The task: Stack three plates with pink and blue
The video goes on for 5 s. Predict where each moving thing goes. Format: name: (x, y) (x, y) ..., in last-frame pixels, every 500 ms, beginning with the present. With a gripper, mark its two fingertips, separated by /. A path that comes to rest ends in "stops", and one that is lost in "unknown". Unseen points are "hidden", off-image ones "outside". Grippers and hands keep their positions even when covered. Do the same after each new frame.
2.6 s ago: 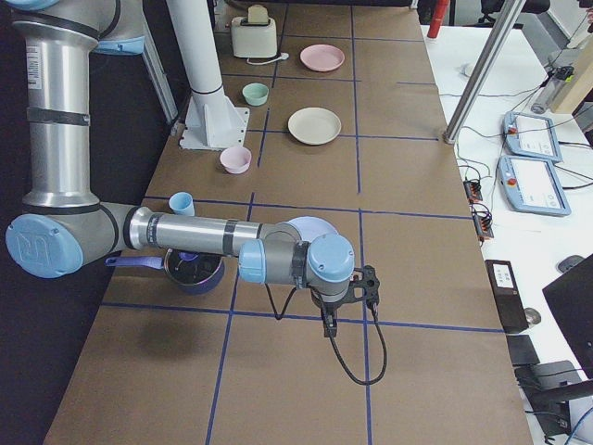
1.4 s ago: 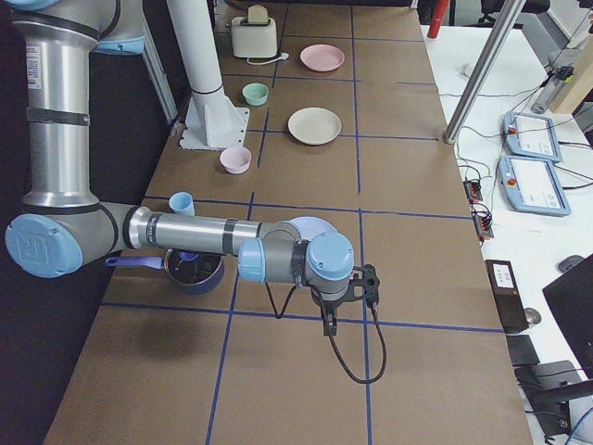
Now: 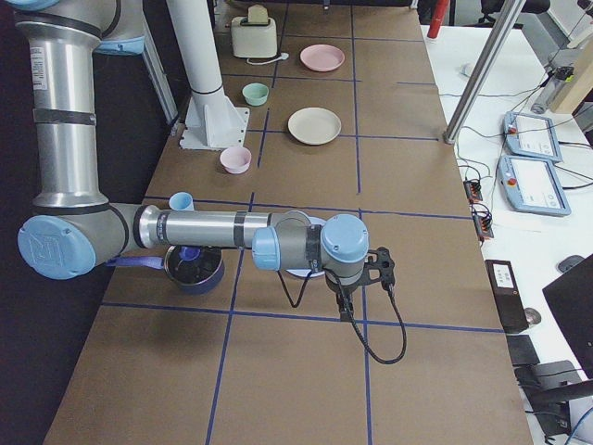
pink plate: (322, 57) (322, 57) (322, 57) (322, 57) (324, 53) (326, 48) (329, 44) (338, 55) (332, 80) (318, 102) (310, 117)
robot's left gripper: (321, 18)/(323, 24) (319, 37)/(321, 43) (318, 43)/(321, 49) (318, 44)/(320, 50) (319, 48)/(319, 49) (315, 45)/(316, 46) (321, 34)/(322, 34) (329, 45)/(329, 45) (321, 71)/(322, 71) (300, 97)/(300, 98) (302, 102)/(302, 102)
robot's right gripper: (339, 279)/(343, 313) (338, 280)/(342, 314) (338, 280)/(342, 314) (339, 279)/(343, 314) (339, 279)/(343, 313) (339, 275)/(344, 310) (339, 272)/(343, 306) (342, 265)/(344, 298) (349, 247)/(349, 278) (348, 243)/(347, 272) (345, 243)/(345, 273)

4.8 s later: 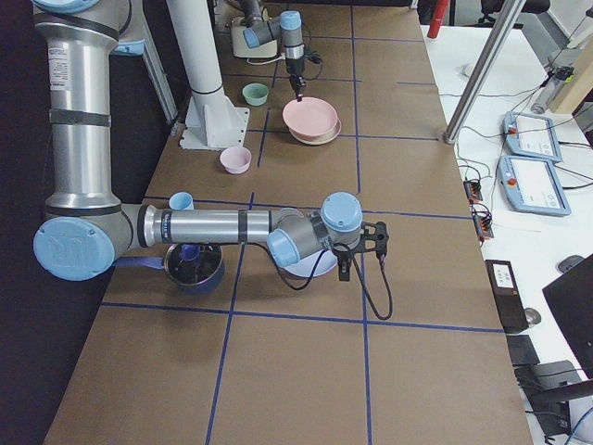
blue plate: (309, 247) (309, 247) (309, 247) (309, 247) (309, 247) (309, 247) (307, 246) (304, 246) (325, 209) (345, 168) (355, 123)
robot's left gripper: (299, 103)/(299, 103) (304, 100)/(305, 101) (303, 99)/(307, 102) (307, 84)/(316, 89) (309, 73)/(318, 79) (309, 70)/(318, 75) (307, 66)/(316, 71) (308, 65)/(316, 70) (310, 56)/(317, 62) (319, 39)/(321, 49) (326, 22)/(325, 32)
robot's right gripper: (346, 243)/(345, 273) (345, 244)/(344, 274) (339, 249)/(339, 278) (323, 256)/(321, 284) (304, 262)/(301, 288) (298, 268)/(295, 293) (299, 273)/(297, 288) (300, 274)/(300, 277) (313, 249)/(313, 251) (342, 193)/(341, 194) (351, 143)/(351, 144)

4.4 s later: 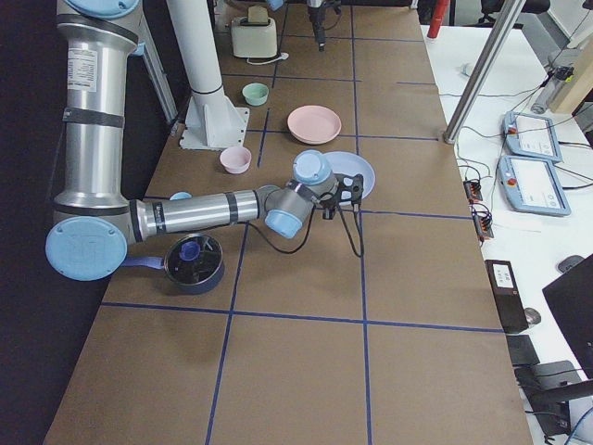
blue plate: (343, 178) (353, 132) (350, 115) (336, 117) (323, 120) (316, 122) stops
robot's left gripper: (317, 44)/(320, 52) (325, 25)/(325, 35) (328, 15)/(327, 25) (331, 10)/(330, 19) (331, 10)/(330, 19) (331, 10)/(330, 19) (331, 7)/(330, 16) outside/(330, 4) stops
robot's right gripper: (335, 205)/(335, 207) (351, 152)/(351, 154) (336, 124)/(336, 126) (316, 129)/(316, 130) (312, 131)/(312, 132) (312, 127)/(311, 135) (318, 125)/(316, 143) (340, 145)/(344, 163) (355, 183)/(363, 205) (357, 238)/(366, 266) (342, 288)/(348, 322)

